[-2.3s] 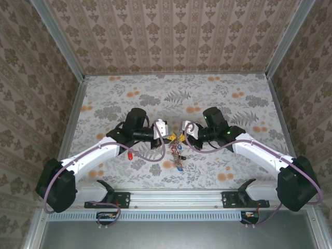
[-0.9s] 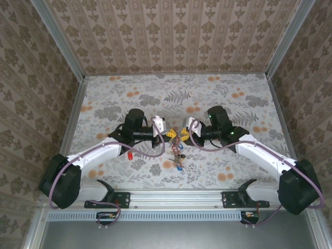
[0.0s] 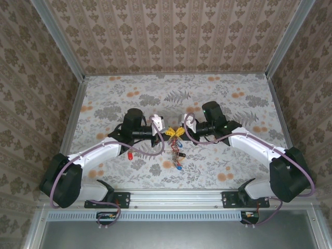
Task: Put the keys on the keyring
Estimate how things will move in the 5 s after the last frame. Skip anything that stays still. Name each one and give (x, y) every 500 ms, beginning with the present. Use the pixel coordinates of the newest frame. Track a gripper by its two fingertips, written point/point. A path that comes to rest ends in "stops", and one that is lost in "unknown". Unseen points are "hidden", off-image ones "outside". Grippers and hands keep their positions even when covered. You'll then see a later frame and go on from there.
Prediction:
robot's left gripper: (175, 134)/(175, 134) (173, 133)/(174, 138) (175, 132)/(175, 137) (176, 135)/(176, 135) (177, 133)/(177, 133) (177, 132)/(177, 132) (177, 132)/(177, 132) (177, 133)/(177, 133) (186, 134)/(186, 134) (188, 139)/(188, 139) (187, 136)/(189, 142)
robot's right gripper: (176, 134)/(176, 134) (177, 135)/(177, 134) (178, 136)/(178, 135) (180, 136)/(180, 132) (182, 136)/(182, 134) (180, 133)/(180, 133) (180, 133)/(180, 131) (186, 136)/(189, 129) (198, 129)/(204, 126) (202, 131)/(208, 131) (199, 135)/(205, 136)

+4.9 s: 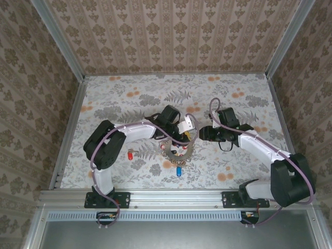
metal keyring disc with keys: (178, 149) (179, 148) (179, 148) (177, 147) (178, 137) (173, 121) (172, 116) (170, 112) (171, 108) (173, 103) (173, 103)
robot's left gripper: (189, 136)/(190, 142) (175, 143)/(178, 148) (172, 151)/(173, 153) (173, 148)/(174, 150) (158, 121)/(165, 125) (140, 123)/(152, 120) (155, 120)/(161, 115) (161, 113)/(162, 112) (162, 102)/(162, 102) stops
robot's right gripper: (200, 135)/(206, 135) (192, 142)/(198, 143) (189, 144)/(193, 145) (188, 144)/(190, 145) (189, 134)/(190, 134) (187, 119)/(187, 119) (184, 115)/(184, 115) (182, 113)/(182, 113) (186, 110)/(189, 110) (192, 124)/(194, 120) (187, 120)/(189, 117)

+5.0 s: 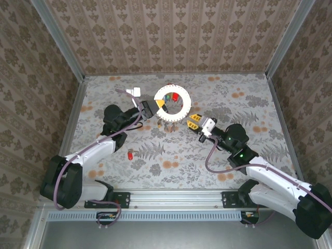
metal keyring disc with keys: (173, 103) (172, 103) (172, 103) (171, 103) (171, 103) (170, 104) (170, 112) (170, 117) (180, 133) (180, 137) (177, 138)
robot's left gripper: (163, 101)/(163, 101) (163, 101)/(163, 101) (163, 102)/(163, 102) (162, 101)/(162, 101) (162, 101)/(162, 101) (161, 101)/(161, 101) (156, 111)/(157, 110) (156, 119)/(157, 119) (155, 123)/(157, 120) (153, 124)/(157, 125) (168, 128)/(169, 133)
robot's right gripper: (187, 120)/(189, 117) (186, 120)/(188, 117) (185, 118)/(187, 115) (185, 116)/(186, 115) (185, 115)/(187, 113) (186, 114)/(186, 114) (185, 118)/(185, 117) (184, 118)/(184, 118) (184, 120)/(184, 120) (182, 128)/(182, 128) (176, 129)/(176, 128)

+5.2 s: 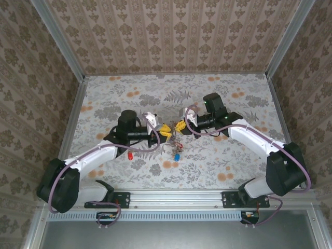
metal keyring disc with keys: (175, 138) (176, 140) (176, 142) (175, 144) (175, 144) (175, 143) (175, 143) (176, 144) (174, 141) (169, 132) (164, 125)
robot's left gripper: (170, 130)/(171, 135) (172, 129)/(173, 133) (174, 131)/(174, 131) (174, 132)/(174, 132) (174, 131)/(174, 131) (173, 131)/(173, 131) (174, 130)/(174, 133) (175, 131)/(175, 132) (174, 130)/(174, 130) (166, 120)/(166, 120) (161, 114)/(161, 114)
robot's right gripper: (176, 129)/(176, 129) (175, 130)/(175, 130) (175, 131)/(175, 131) (176, 133)/(176, 131) (176, 134)/(176, 131) (176, 132)/(176, 131) (176, 132)/(176, 132) (176, 132)/(176, 132) (179, 134)/(179, 131) (168, 148)/(168, 144) (140, 164)/(141, 159)

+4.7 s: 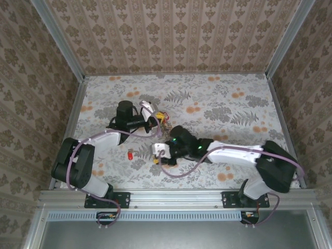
metal keyring disc with keys: (165, 128) (162, 122) (161, 121) (161, 121) (162, 121) (164, 123) (165, 125) stops
key with red tag: (131, 154) (131, 154) (131, 154) (130, 155) (161, 167) (165, 168) (169, 170) stops
robot's left gripper: (164, 117)/(164, 117) (159, 110)/(159, 110) (158, 109)/(158, 109) (158, 109)/(158, 109) (160, 110)/(160, 110) (162, 112)/(162, 112) (163, 113)/(163, 113) stops
robot's right gripper: (154, 160)/(153, 156) (134, 157)/(136, 151) (128, 152)/(131, 147) (129, 150)/(129, 149) (158, 163)/(158, 162) (165, 167)/(166, 164) (168, 167)/(169, 163) (169, 168)/(170, 164) (171, 167)/(172, 163) (169, 166)/(169, 164) (168, 167)/(169, 166)

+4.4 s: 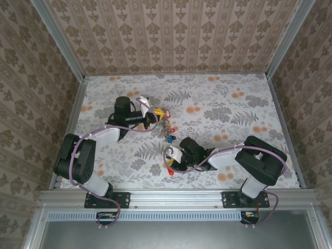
metal keyring disc with keys: (166, 126) (166, 126) (166, 126) (167, 128) (172, 136) (176, 144) stops
key with red tag: (170, 170) (170, 170) (171, 170) (172, 167) (178, 151) (184, 135) (183, 135) (182, 134) (181, 133) (184, 134) (189, 136)
robot's left gripper: (164, 114)/(164, 114) (164, 114)/(164, 114) (164, 115)/(164, 115) (164, 115)/(164, 115) (172, 130)/(172, 130) (174, 133)/(174, 133) stops
robot's right gripper: (169, 166)/(169, 163) (168, 168)/(169, 165) (169, 169)/(169, 167) (173, 162)/(173, 162) (186, 140)/(186, 140) (181, 133)/(182, 133) (177, 131)/(177, 131) (179, 131)/(179, 130) stops

